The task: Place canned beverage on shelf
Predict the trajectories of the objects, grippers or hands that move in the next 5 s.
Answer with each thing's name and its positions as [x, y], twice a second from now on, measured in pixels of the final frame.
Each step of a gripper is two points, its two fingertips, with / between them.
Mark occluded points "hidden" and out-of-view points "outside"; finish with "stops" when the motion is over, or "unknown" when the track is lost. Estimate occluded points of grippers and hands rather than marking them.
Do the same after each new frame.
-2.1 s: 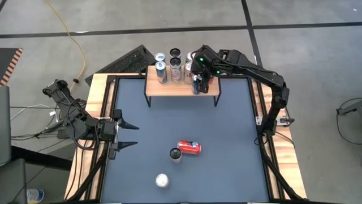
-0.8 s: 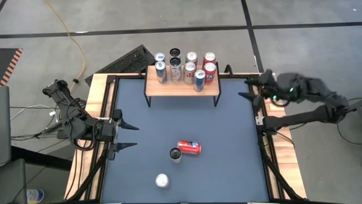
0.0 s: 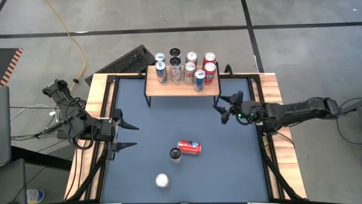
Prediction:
blue and silver slim can: [199, 80] [199, 80] [199, 80] [199, 80] [197, 81] [195, 81] [192, 81] [192, 81] [187, 82] [178, 84] [178, 84]
robot's right gripper: [214, 105]/[220, 97] [208, 92]/[215, 87] [208, 85]/[208, 85] [208, 83]/[208, 83] [203, 85]/[203, 85] [201, 85]/[201, 85] [199, 83]/[199, 83] [198, 82]/[198, 82] [191, 84]/[191, 84] [187, 84]/[187, 84] [187, 88]/[187, 88]

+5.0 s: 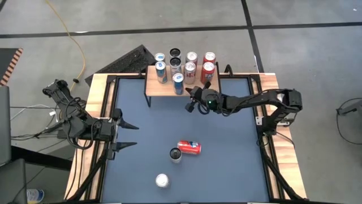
blue and silver slim can: [178, 84] [173, 82] [172, 82] [171, 82] [170, 82] stops
robot's right gripper: [187, 88]/[187, 88] [178, 89]/[178, 89] [180, 85]/[180, 85] [179, 84]/[179, 84] [178, 83]/[178, 83] [178, 83]/[178, 83] [177, 82]/[177, 82] [176, 83]/[176, 83] [177, 80]/[177, 80] [176, 84]/[176, 84] [175, 84]/[175, 84]

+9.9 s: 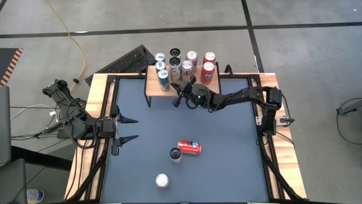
robot's left gripper: [138, 121]/[139, 135] [138, 122]/[139, 135] [139, 122]/[139, 135] [139, 122]/[139, 135] [139, 122]/[139, 135] [139, 124]/[139, 138] [141, 134]/[139, 147] [149, 137]/[150, 150] [167, 146]/[169, 157] [171, 144]/[173, 158] [174, 148]/[176, 162]
robot's right gripper: [172, 83]/[172, 83] [171, 83]/[171, 83] [169, 85]/[169, 85] [169, 85]/[169, 85] [167, 85]/[167, 85] [175, 95]/[175, 95] [195, 138]/[194, 131] [186, 157]/[185, 142] [188, 157]/[188, 142] stops

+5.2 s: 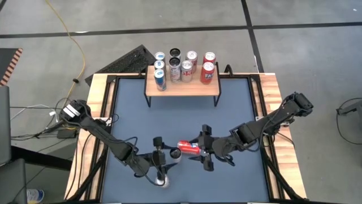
silver can with black top: [176, 155] [176, 154] [175, 155] [174, 155] [176, 155] [176, 156] [175, 158] [169, 163] [169, 155] [169, 153] [169, 150]
robot's left gripper: [177, 148]/[178, 162] [175, 147]/[176, 160] [174, 149]/[173, 160] [173, 148]/[173, 161] [174, 147]/[174, 161] [178, 147]/[178, 161] [177, 151]/[176, 162] [171, 161]/[164, 170] [175, 150]/[167, 157] [171, 149]/[162, 155] [176, 145]/[168, 153]
robot's right gripper: [190, 158]/[190, 143] [190, 159]/[190, 145] [191, 159]/[191, 145] [191, 159]/[191, 145] [191, 159]/[191, 145] [190, 164]/[189, 149] [188, 164]/[188, 150] [189, 166]/[187, 151] [186, 162]/[183, 148] [180, 156]/[177, 141] [179, 155]/[176, 141]

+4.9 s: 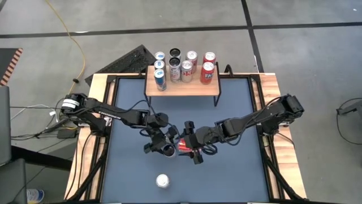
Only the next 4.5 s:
red Fanta can: [189, 146] [192, 143] [191, 138] stops
robot's left gripper: [174, 147]/[165, 154] [178, 144]/[169, 153] [177, 142]/[169, 152] [170, 134]/[163, 146] [154, 132]/[149, 147] [150, 133]/[147, 148] stops
robot's right gripper: [179, 154]/[176, 140] [181, 155]/[178, 141] [181, 155]/[178, 141] [182, 153]/[178, 139] [179, 154]/[171, 142] [180, 153]/[170, 143] [178, 152]/[168, 142] [176, 153]/[166, 143] [177, 152]/[167, 143] [175, 151]/[170, 145]

